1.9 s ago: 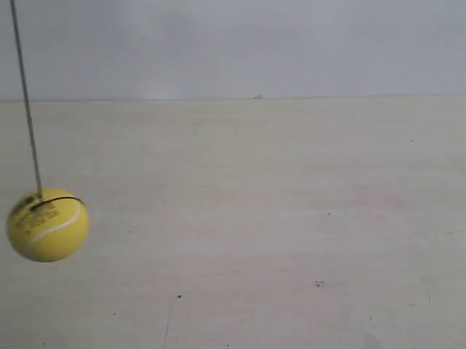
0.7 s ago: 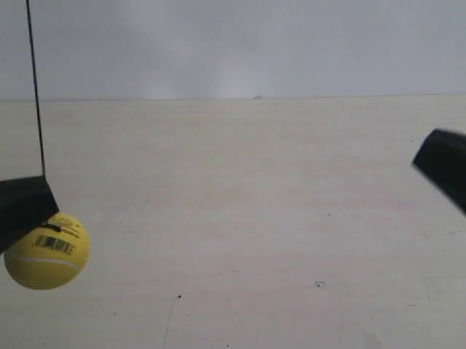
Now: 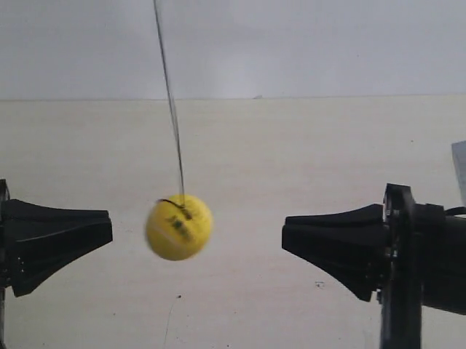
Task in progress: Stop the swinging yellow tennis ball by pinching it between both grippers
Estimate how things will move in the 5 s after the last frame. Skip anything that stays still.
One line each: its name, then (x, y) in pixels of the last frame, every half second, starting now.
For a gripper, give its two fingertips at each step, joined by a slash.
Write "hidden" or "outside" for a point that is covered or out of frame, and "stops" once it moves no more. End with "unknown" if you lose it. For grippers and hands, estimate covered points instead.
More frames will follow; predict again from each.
yellow tennis ball: (179, 227) (299, 193) (184, 208) (171, 261) (168, 294) (194, 266) (195, 254) (195, 254) (199, 260) (200, 260) (200, 254)
robot's left gripper: (109, 222)/(110, 225) (134, 222)/(136, 225) (133, 219)/(134, 222) (133, 219)/(134, 223) (138, 241)/(139, 245) (140, 247)/(140, 251) (140, 250)/(141, 254) (160, 259)/(161, 264) stops
robot's right gripper: (280, 232)/(280, 232) (240, 236)/(240, 236) (244, 231)/(244, 231) (240, 229)/(240, 229) (237, 253)/(237, 253) (226, 272)/(226, 272) (226, 270)/(226, 270) (227, 261)/(227, 261) stops

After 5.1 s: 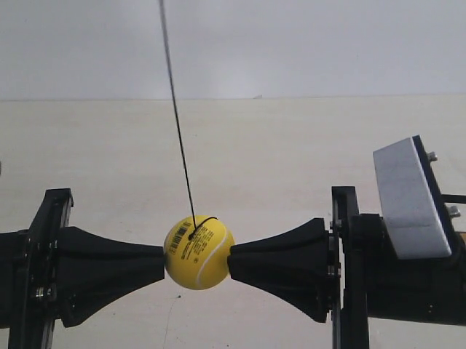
yellow tennis ball: (199, 252) (199, 255) (199, 257) (199, 259) (196, 260) (193, 261) (193, 264) (194, 267) (196, 270) (201, 285) (201, 286)
robot's left gripper: (163, 257)/(164, 262) (158, 234)/(159, 239) (132, 211)/(134, 214) (98, 197)/(100, 199) (22, 148)/(25, 149) outside outside stops
robot's right gripper: (228, 262)/(228, 262) (241, 247)/(241, 247) (273, 224)/(273, 224) (297, 202)/(297, 202) (397, 133)/(397, 133) outside outside stops

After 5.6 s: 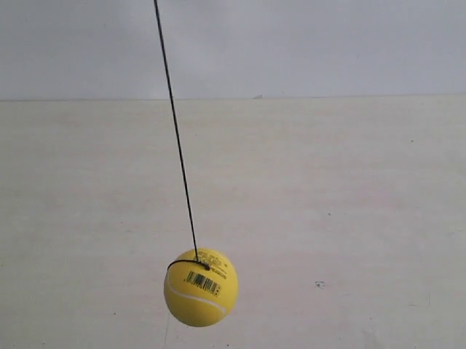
yellow tennis ball: (201, 287) (192, 288) (193, 284) (196, 284) (195, 286) (198, 295) (195, 299) (197, 300) (199, 303) (194, 299) (197, 299)

